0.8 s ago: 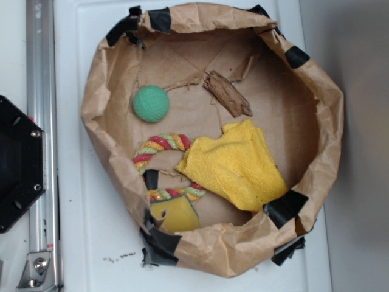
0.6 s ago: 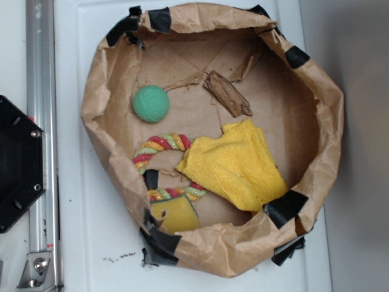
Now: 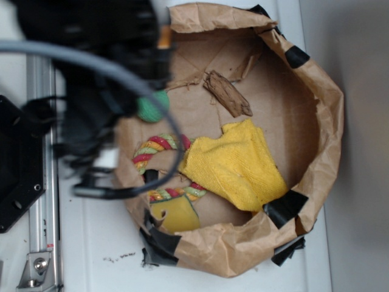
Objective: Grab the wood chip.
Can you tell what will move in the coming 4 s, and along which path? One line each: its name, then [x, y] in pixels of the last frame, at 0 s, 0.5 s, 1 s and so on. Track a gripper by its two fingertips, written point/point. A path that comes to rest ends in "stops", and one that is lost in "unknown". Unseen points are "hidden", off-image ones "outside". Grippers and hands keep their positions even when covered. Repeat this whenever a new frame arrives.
robot's right gripper: [122, 63]/[110, 138] [211, 34]/[192, 98] [231, 51]/[201, 102] [232, 46]/[202, 91] [240, 63]/[212, 103] [249, 78]/[222, 117] [248, 87]/[230, 112] [247, 89]/[231, 111] [232, 86]/[219, 110]

